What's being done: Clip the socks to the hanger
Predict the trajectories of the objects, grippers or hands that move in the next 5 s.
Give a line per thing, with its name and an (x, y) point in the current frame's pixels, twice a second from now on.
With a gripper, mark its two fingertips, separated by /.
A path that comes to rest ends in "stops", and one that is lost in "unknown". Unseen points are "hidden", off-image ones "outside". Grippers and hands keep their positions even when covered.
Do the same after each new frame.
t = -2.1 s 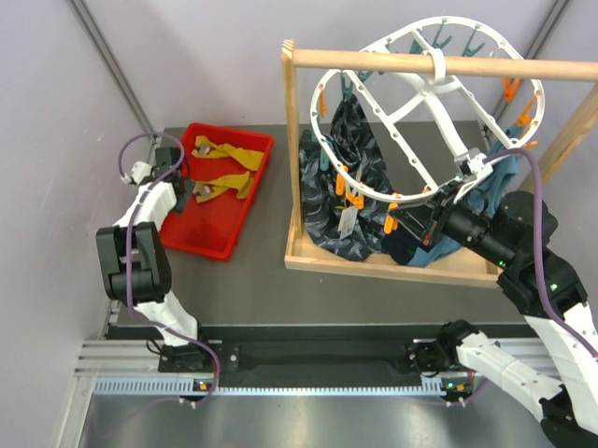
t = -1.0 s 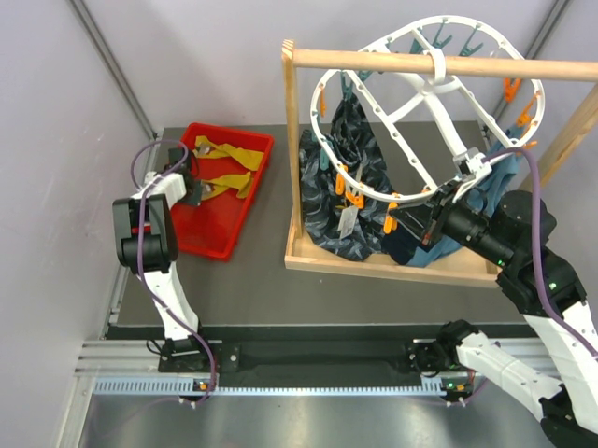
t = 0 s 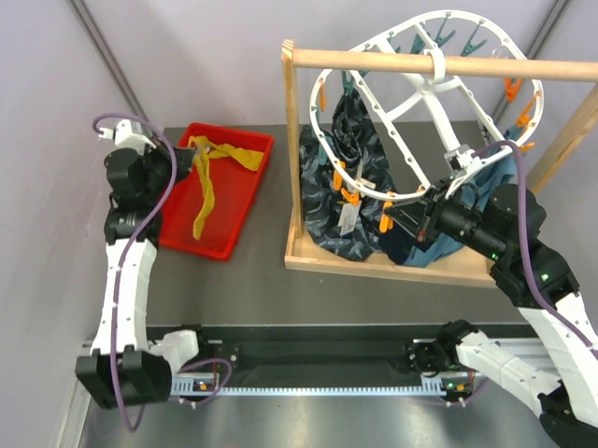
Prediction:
yellow sock: (203, 191) (283, 219) (331, 266) (359, 273) (360, 260) (364, 263) (364, 261) (362, 255) (352, 251) (355, 255) (361, 256)
white round clip hanger: (426, 105) (422, 102) (418, 104) (415, 107) (414, 110) (414, 111) (414, 112) (415, 115) (416, 115) (420, 114) (426, 115)
robot's left gripper: (193, 151)/(193, 151) (289, 202)/(289, 202) (329, 240)/(329, 240) (354, 242)/(354, 242) (358, 236)/(358, 236) (359, 235)/(359, 235) (361, 229)/(361, 229) (361, 221)/(361, 221) (363, 218)/(363, 218) (365, 220)/(365, 220) (363, 220)/(363, 235)
robot's right gripper: (389, 207)/(389, 207) (385, 205)/(386, 205) (383, 206)/(383, 206) (380, 208)/(381, 208) (380, 210)/(380, 210) (380, 210)/(380, 210) (381, 212)/(381, 212) (383, 213)/(383, 213) (382, 213)/(384, 212) (381, 215)/(385, 211) (381, 223)/(391, 212)

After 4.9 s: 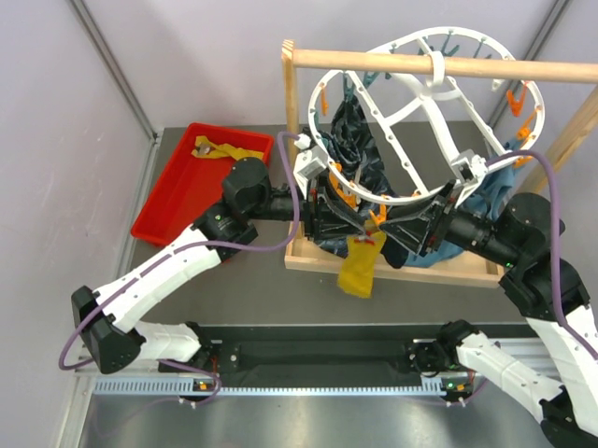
yellow sock: (362, 262) (361, 238) (362, 239) (364, 243) (362, 244) (357, 247) (365, 247) (373, 247) stops
robot's left gripper: (365, 222)/(365, 230) (343, 203)/(349, 218) (325, 201)/(339, 214) (339, 197)/(352, 210) (347, 197)/(352, 202) (356, 208)/(356, 208) (336, 205)/(348, 218) (345, 203)/(358, 219) (350, 194)/(358, 208) (359, 197)/(362, 205) (368, 207)/(372, 214)
robot's right gripper: (381, 222)/(390, 212) (385, 226)/(395, 214) (382, 244)/(386, 230) (390, 259)/(386, 240) (376, 250)/(374, 236) (341, 251)/(343, 240) (357, 237)/(363, 225) (359, 236)/(366, 224) stops

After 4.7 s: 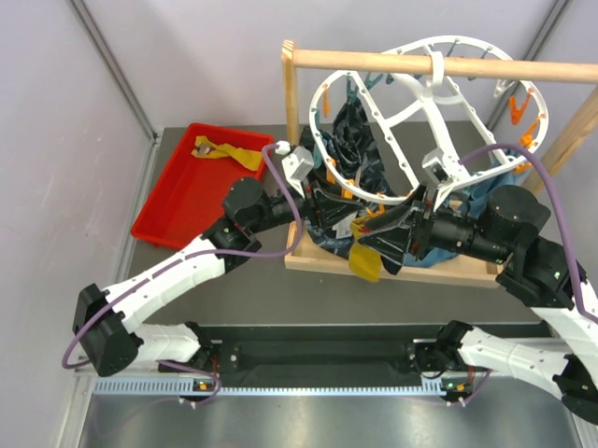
yellow sock: (367, 248) (373, 250) (379, 252) (383, 252) (378, 250) (373, 248) (368, 246) (364, 246) (367, 247) (369, 248) (384, 250)
orange clip: (347, 193) (361, 204) (366, 208) (368, 211) (362, 208) (356, 206) (350, 203) (345, 201) (346, 204) (349, 207) (365, 214)
robot's left gripper: (360, 197)/(363, 204) (372, 211)/(376, 217) (375, 212)/(381, 219) (375, 220)/(388, 237) (347, 209)/(358, 229) (348, 216)/(353, 238) (347, 201)/(351, 221) (356, 205)/(355, 223) (353, 207)/(351, 225) (360, 215)/(360, 219) (372, 223)/(374, 227)
robot's right gripper: (359, 236)/(366, 224) (360, 229)/(368, 217) (372, 222)/(382, 214) (379, 216)/(389, 210) (386, 214)/(397, 209) (388, 214)/(399, 209) (389, 214)/(400, 209) (388, 215)/(399, 209) (386, 216)/(397, 210) (385, 217)/(396, 211) (374, 235)/(384, 223)

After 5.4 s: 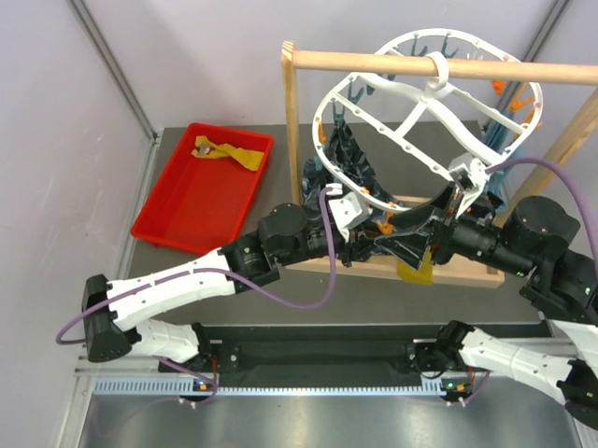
yellow sock: (414, 256) (391, 258) (392, 255) (395, 253) (401, 247) (396, 248) stops
white round clip hanger: (427, 119) (425, 118) (422, 114) (419, 109) (415, 106) stops
robot's left gripper: (388, 232)/(390, 237) (387, 233)/(390, 238) (387, 234)/(389, 238) (387, 232)/(389, 236) (387, 231)/(389, 235) (386, 229)/(388, 234) (366, 233)/(374, 247) (261, 198)/(269, 200) (222, 190)/(229, 187) (209, 170)/(219, 159) (224, 157)/(231, 149)
robot's right gripper: (377, 237)/(389, 219) (380, 236)/(393, 220) (382, 231)/(396, 217) (380, 223)/(394, 213) (379, 218)/(391, 211) (381, 213)/(387, 209) (384, 211)/(389, 209) (388, 213)/(393, 210) (386, 215)/(391, 212) stops

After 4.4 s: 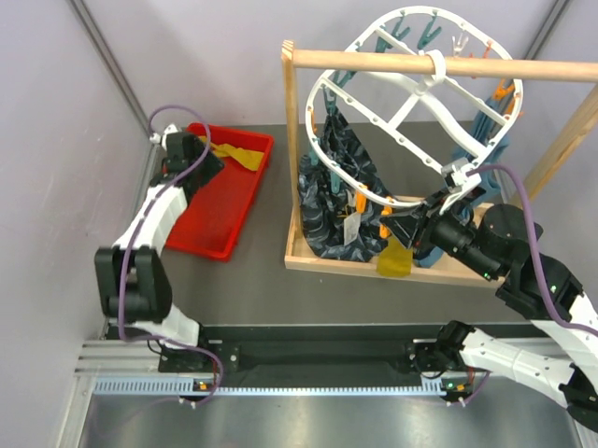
yellow sock: (229, 152) (229, 152) (230, 153) (230, 167) (223, 192) (220, 200) (219, 199) (217, 199) (215, 202) stops
robot's left gripper: (212, 173)/(222, 163) (220, 159)/(229, 149) (229, 150)/(234, 144) (230, 161)/(230, 161) (214, 181)/(220, 176) (206, 184)/(211, 177) (209, 173)/(212, 167) (202, 186)/(206, 180) (199, 192)/(205, 184) (180, 209)/(186, 198) (183, 213)/(190, 201)

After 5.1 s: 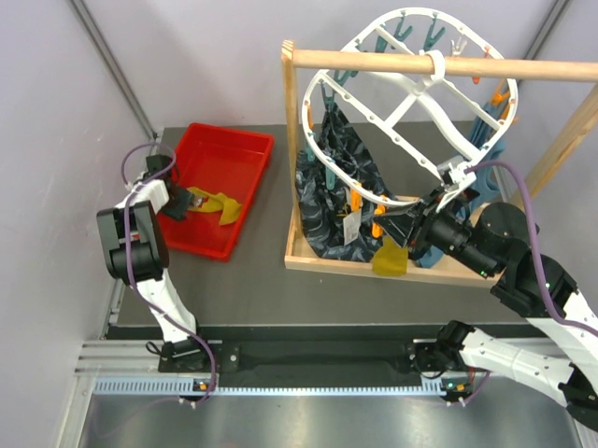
yellow sock: (391, 251) (391, 251) (389, 250) (385, 251) (380, 255) stops
yellow sock: (214, 204) (214, 203) (208, 194) (241, 186) (309, 245) (334, 282) (345, 274) stops
white round clip hanger: (409, 105) (409, 105) (407, 104) (404, 106) (400, 111) (400, 113) stops
orange clip: (378, 221) (377, 221) (375, 220) (372, 220) (366, 219) stops
robot's left gripper: (184, 217)/(190, 206) (185, 204)/(185, 204) (183, 176)/(183, 176) (278, 184)/(278, 184) (307, 225)/(307, 225) (333, 252)/(333, 252) (338, 247)/(338, 247) (339, 246)/(339, 246) (339, 244)/(339, 244) stops
robot's right gripper: (377, 215)/(381, 212) (376, 215)/(381, 212) (373, 214)/(378, 211) (370, 215)/(374, 212) (364, 215)/(367, 211) stops

